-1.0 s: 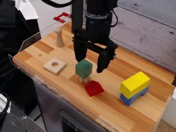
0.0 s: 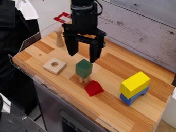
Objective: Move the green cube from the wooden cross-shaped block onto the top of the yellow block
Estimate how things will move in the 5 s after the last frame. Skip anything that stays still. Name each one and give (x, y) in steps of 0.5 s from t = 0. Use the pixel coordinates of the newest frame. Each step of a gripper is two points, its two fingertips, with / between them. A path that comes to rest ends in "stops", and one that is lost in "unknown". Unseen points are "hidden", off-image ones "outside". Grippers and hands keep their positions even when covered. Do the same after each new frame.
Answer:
green cube: (84, 69) (84, 69) (84, 69) (83, 68) (93, 61) (112, 60) (125, 69) (135, 76) stops
black robot gripper: (73, 55)/(92, 62) (68, 61)/(88, 69) (68, 66)/(87, 75) (69, 68)/(85, 75) (80, 63)/(94, 70) (98, 61)/(113, 70) (110, 69)/(126, 78) (119, 73)/(136, 83) (115, 65)/(140, 78) (96, 55)/(120, 67) (86, 57)/(109, 67)

